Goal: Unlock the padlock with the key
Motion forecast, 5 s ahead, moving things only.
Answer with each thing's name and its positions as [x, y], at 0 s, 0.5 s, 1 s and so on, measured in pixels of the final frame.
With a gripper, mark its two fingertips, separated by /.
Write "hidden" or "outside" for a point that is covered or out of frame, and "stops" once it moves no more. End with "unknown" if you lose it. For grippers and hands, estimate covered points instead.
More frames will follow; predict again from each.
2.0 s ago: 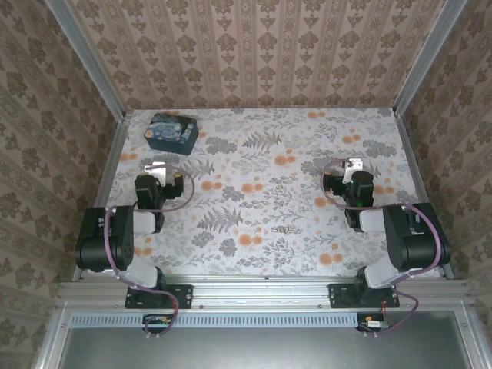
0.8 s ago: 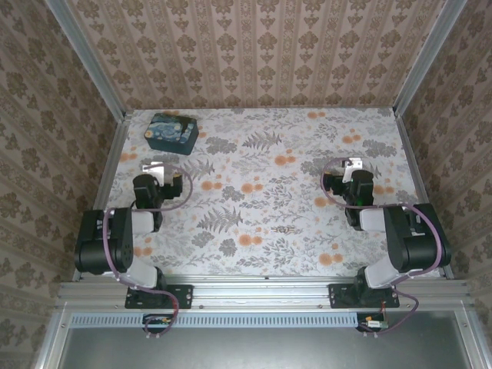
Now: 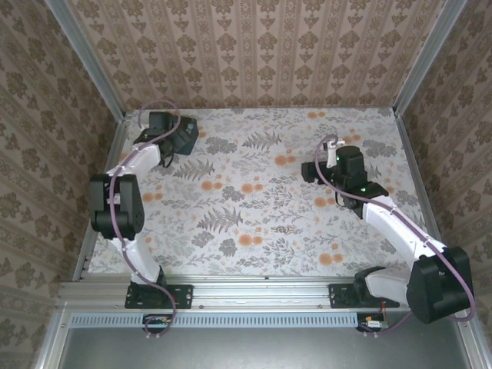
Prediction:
blue Starry Night tin box: [171, 133] [173, 131] [195, 142] [231, 159] [256, 174] [254, 173] [242, 172] [243, 172] stops
small black padlock: hidden hidden hidden hidden hidden hidden hidden [261, 188] [258, 190] [250, 195] [243, 198]
robot's left gripper: [163, 153]/[182, 137] [168, 148]/[182, 131] [184, 155]/[197, 140] [234, 182]/[252, 175] [226, 176]/[245, 168] [233, 163]/[249, 155] [243, 146]/[258, 139] [200, 149]/[218, 141] [225, 186]/[242, 177] [221, 174]/[237, 164] [200, 172]/[219, 163]
robot's right gripper: [307, 164]/[332, 161] [293, 174]/[317, 168] [291, 177]/[314, 171] [290, 178]/[314, 172] [276, 180]/[298, 177] [256, 176]/[274, 172] [225, 201]/[241, 195] [263, 161]/[282, 159] [253, 157]/[270, 155] [254, 177]/[270, 174] [276, 182]/[292, 180]

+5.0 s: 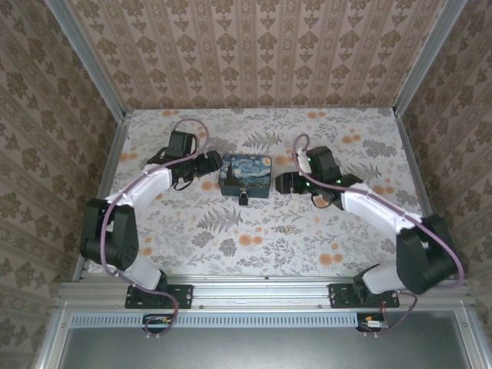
silver keys on a ring: [282, 230] [282, 230] [282, 230] hidden hidden hidden [279, 229] [280, 227] [278, 224] [275, 219] [264, 218]
robot's left gripper: [199, 171]/[219, 163] [205, 212]/[227, 211] [207, 216]/[229, 214] [208, 216]/[229, 214] [207, 213]/[229, 211] [209, 213]/[230, 212] [244, 223]/[258, 219] [263, 224]/[272, 218] [262, 227]/[271, 214] [256, 224]/[263, 207] [259, 221]/[265, 202]
robot's right gripper: [276, 182]/[293, 181] [279, 225]/[287, 221] [275, 227]/[283, 222] [275, 231]/[283, 226] [277, 230]/[283, 226] [278, 225]/[279, 225] [282, 223]/[283, 223] [282, 220]/[282, 220] [280, 220]/[280, 220] [275, 214]/[275, 214] [262, 212]/[262, 212]

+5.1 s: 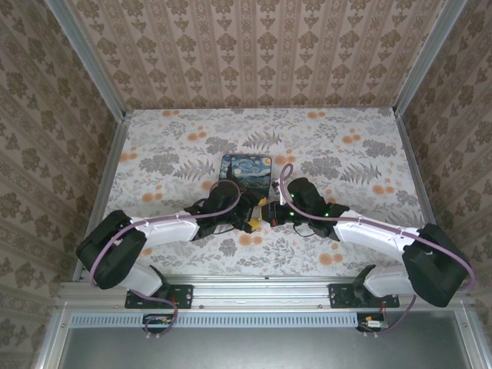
silver keys on a ring: [261, 218] [259, 217] [258, 213] [258, 209] [259, 205] [263, 202] [263, 203] [266, 202] [269, 200] stops
robot's left gripper: [260, 219]/[265, 201] [259, 214]/[261, 204] [258, 208]/[258, 208] [258, 197]/[258, 197] [261, 195]/[261, 195] [263, 197]/[263, 197] [264, 198]/[264, 198] [255, 200]/[261, 191] [247, 199]/[251, 196] [270, 205]/[272, 203] [273, 201]/[274, 199]
robot's right gripper: [259, 212]/[260, 212] [256, 213]/[256, 213] [257, 209]/[257, 209] [259, 207]/[267, 206] [257, 210]/[268, 206] [260, 211]/[266, 207] [260, 207]/[262, 206] [259, 208]/[259, 208] [269, 198]/[269, 198] [274, 195]/[274, 195] [274, 195]/[274, 195]

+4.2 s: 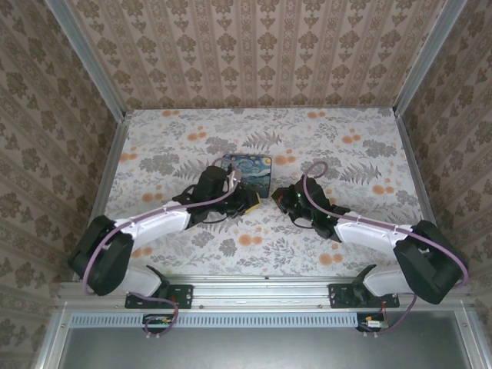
robot's left gripper: [258, 204]/[261, 202] [272, 202]/[273, 200] [271, 203]/[274, 200] [270, 203]/[272, 200] [269, 202]/[269, 201] [264, 211]/[264, 211] [269, 207]/[269, 207] [269, 209]/[269, 209] [269, 209]/[270, 209] [270, 205]/[270, 205] [270, 204]/[270, 204]
robot's right gripper: [272, 195]/[272, 195] [274, 194]/[275, 195] [275, 195]/[275, 196] [272, 194]/[272, 195] [270, 195]/[270, 197] [294, 191]/[300, 199] [281, 197]/[285, 196] [279, 204]/[281, 202] stops

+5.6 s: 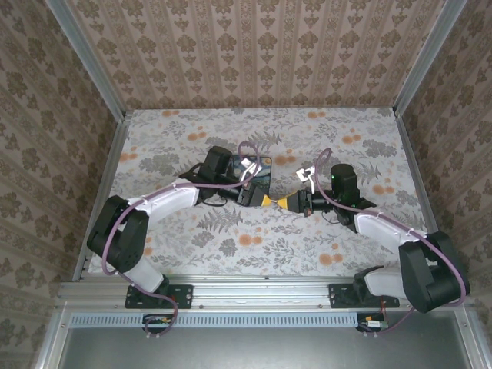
blue Starry Night tin box: [245, 175] [245, 175] [245, 175] [245, 175] [245, 175] [245, 175] [246, 175] [247, 175] [249, 176] [247, 182] [242, 190]
silver keys on a ring: [275, 203] [279, 199] [282, 197] [285, 196] [287, 194] [287, 195] [285, 198] [283, 202] [279, 206] [280, 208] [284, 208]
robot's left gripper: [269, 203]/[269, 203] [237, 199]/[250, 198] [227, 207]/[245, 206] [239, 197]/[253, 197] [236, 201]/[249, 201] [236, 201]/[248, 201] [237, 201]/[246, 201] [237, 202]/[245, 201] [246, 195]/[253, 192] [251, 197]/[258, 192] [245, 204]/[252, 199]
robot's right gripper: [278, 202]/[278, 202] [281, 198]/[281, 198] [289, 193]/[290, 193] [289, 196]/[290, 196] [290, 195]/[290, 195] [290, 195]/[290, 195] [290, 196]/[290, 196] [290, 199]/[290, 199] [276, 209]/[277, 210] [283, 208]/[284, 208] [286, 206]/[286, 206]

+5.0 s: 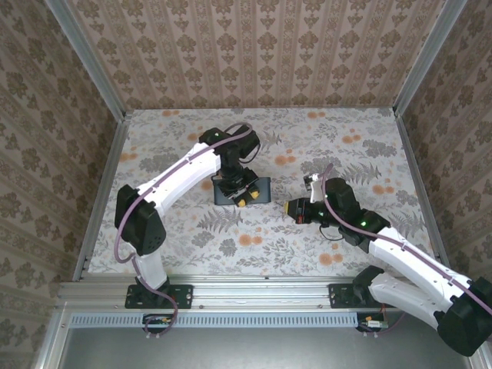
silver keys on a ring: [284, 208] [275, 209] [268, 210] [265, 209] [262, 205] [260, 203] [259, 202] [257, 201] [255, 200] stops
robot's right gripper: [286, 206]/[286, 206] [276, 206]/[277, 206] [269, 209]/[270, 209] [267, 206]/[268, 206] [265, 203]/[265, 203] [263, 202]/[264, 202] [262, 202]/[263, 202] [260, 201]/[261, 201] [257, 198]/[258, 198] [258, 196]/[264, 196] [266, 200]/[270, 195]

